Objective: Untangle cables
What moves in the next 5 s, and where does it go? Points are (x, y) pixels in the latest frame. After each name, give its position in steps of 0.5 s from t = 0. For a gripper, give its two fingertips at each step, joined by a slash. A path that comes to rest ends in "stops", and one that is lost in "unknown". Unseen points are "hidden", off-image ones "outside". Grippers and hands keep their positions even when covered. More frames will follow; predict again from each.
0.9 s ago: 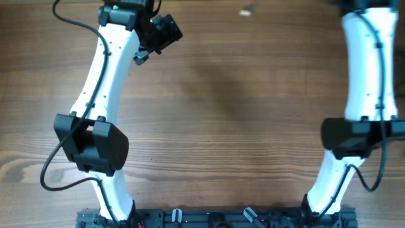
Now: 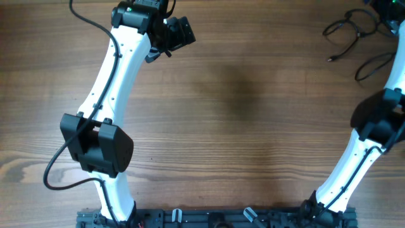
robot's left gripper: (161, 53)/(190, 39) (134, 35)/(167, 19) (135, 44)/(167, 28) (135, 44)/(167, 28) (135, 44)/(167, 28) (135, 44)/(167, 28) (135, 45)/(167, 28) (135, 45)/(167, 28) (135, 45)/(167, 28) (135, 45)/(167, 28) (143, 37)/(179, 30)
robot's right gripper: outside/(389, 16) outside/(353, 0) (276, 23)/(317, 23) (277, 26)/(318, 25) (274, 2)/outside (300, 3)/outside (296, 81)/(338, 72) (293, 111)/(330, 108) (288, 118)/(322, 114) stops

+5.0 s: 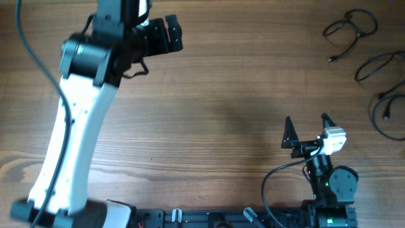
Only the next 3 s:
robot's left gripper: (143, 37)/(179, 30) (118, 78)/(152, 76) (113, 110)/(148, 114) (118, 118)/(151, 123) stops

